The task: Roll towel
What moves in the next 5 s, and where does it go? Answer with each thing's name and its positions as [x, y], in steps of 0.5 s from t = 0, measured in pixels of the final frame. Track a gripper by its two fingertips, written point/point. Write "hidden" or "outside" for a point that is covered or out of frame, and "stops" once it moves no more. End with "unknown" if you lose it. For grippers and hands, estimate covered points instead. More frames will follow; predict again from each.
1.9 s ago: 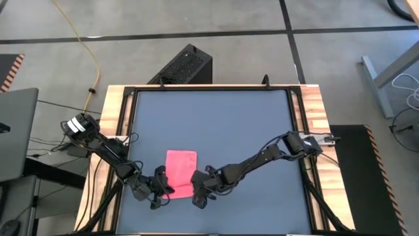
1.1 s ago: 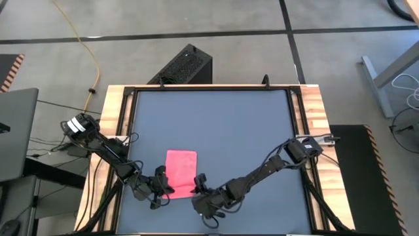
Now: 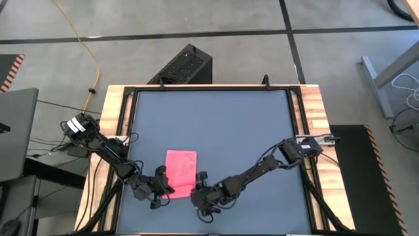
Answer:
pink towel: [180, 174] [184, 177] [185, 181] [186, 184] stops
robot's left gripper: [175, 192]/[175, 192] [175, 193]/[175, 193] [174, 198]/[173, 198] [175, 194]/[175, 195] [179, 182]/[179, 183] [176, 181]/[176, 182] [176, 187]/[176, 187] [171, 202]/[168, 207] [174, 200]/[170, 209] [175, 200]/[171, 209] [175, 202]/[175, 203]
robot's right gripper: [193, 194]/[193, 188] [192, 200]/[192, 199] [191, 200]/[191, 200] [195, 207]/[195, 207] [196, 209]/[196, 209] [195, 212]/[195, 212] [197, 208]/[197, 208] stops

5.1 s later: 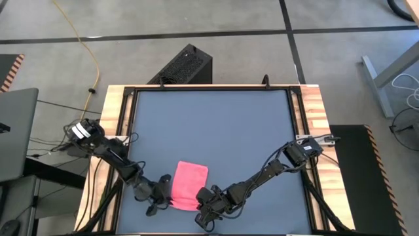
robot's left gripper: [174, 204]/[174, 204] [174, 201]/[174, 201] [174, 200]/[174, 200] [171, 197]/[171, 197] [172, 194]/[172, 194] [173, 192]/[173, 193] [174, 192]/[174, 192] [174, 192]/[174, 192] [174, 191]/[174, 192] [174, 191]/[174, 193] [172, 187]/[171, 189]
robot's right gripper: [197, 208]/[197, 207] [198, 208]/[198, 207] [199, 209]/[200, 208] [200, 202]/[202, 200] [202, 197]/[203, 195] [201, 195]/[202, 193] [190, 201]/[190, 200] [190, 203]/[191, 202] [192, 196]/[193, 196] [194, 194]/[194, 194] [196, 193]/[196, 192]

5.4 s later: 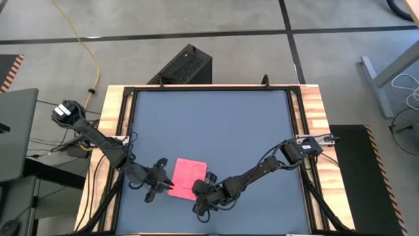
pink towel: [188, 180] [188, 180] [188, 180] [188, 180] [187, 180] [188, 180] [188, 180] [187, 186] [189, 187] [191, 189] [192, 191]
robot's left gripper: [175, 186]/[174, 188] [179, 202]/[176, 206] [184, 194]/[180, 202] [181, 188]/[177, 196] [176, 189]/[175, 192] [174, 193]/[174, 193] [175, 194]/[175, 194] [175, 201]/[175, 201] [174, 201]/[174, 201] [173, 201]/[172, 205] [172, 193]/[170, 197]
robot's right gripper: [196, 192]/[196, 192] [196, 192]/[196, 191] [196, 192]/[196, 192] [196, 192]/[196, 192] [194, 194]/[194, 193] [193, 197]/[194, 194] [194, 205]/[194, 193] [195, 202]/[196, 193] [196, 203]/[197, 201] [197, 207]/[197, 205] [199, 211]/[200, 210]

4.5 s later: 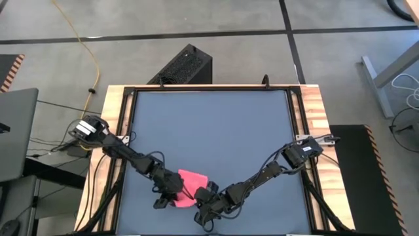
robot's left gripper: [173, 201]/[172, 205] [172, 193]/[170, 197] [173, 201]/[170, 206] [180, 205]/[177, 210] [182, 202]/[179, 209] [181, 205]/[176, 217] [179, 202]/[176, 212] [180, 201]/[178, 209] [181, 204]/[181, 204] stops
robot's right gripper: [197, 207]/[197, 205] [199, 211]/[200, 210] [199, 208]/[200, 207] [199, 208]/[200, 207] [199, 208]/[200, 207] [199, 208]/[200, 207] [199, 208]/[200, 207] [199, 208]/[200, 207] [199, 210]/[201, 207] [209, 219]/[210, 209] [202, 216]/[202, 205]

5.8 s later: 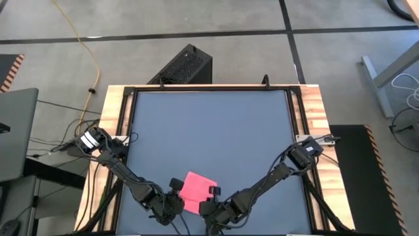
robot's left gripper: [183, 202]/[183, 202] [182, 205]/[182, 205] [181, 203]/[181, 203] [184, 197]/[182, 200] [180, 190]/[175, 198] [184, 203]/[179, 210] [190, 194]/[186, 201] [190, 196]/[186, 202] [187, 200]/[187, 201] stops
robot's right gripper: [201, 214]/[202, 207] [202, 217]/[202, 216] [206, 215]/[206, 215] [209, 213]/[209, 212] [209, 211]/[209, 210] [208, 209]/[208, 209] [208, 209]/[208, 209] [208, 210]/[208, 209] [208, 212]/[209, 209] [212, 214]/[213, 211] [209, 221]/[209, 213]

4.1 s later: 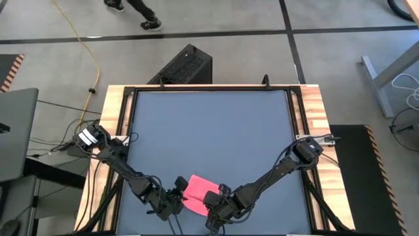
robot's left gripper: [187, 201]/[187, 201] [188, 200]/[188, 200] [187, 203]/[187, 203] [184, 204]/[184, 204] [183, 201]/[183, 201] [181, 198]/[178, 203] [183, 197]/[181, 201] [187, 195]/[187, 195] [187, 187]/[185, 191] [189, 189]/[186, 193] [205, 195]/[203, 200]
robot's right gripper: [208, 212]/[209, 209] [213, 214]/[214, 211] [208, 222]/[208, 214] [209, 219]/[207, 212] [206, 215]/[206, 212] [206, 219]/[206, 219] [205, 222]/[205, 222] [214, 213]/[214, 212] [216, 207]/[216, 207] [215, 203]/[215, 203] [215, 203]/[215, 203]

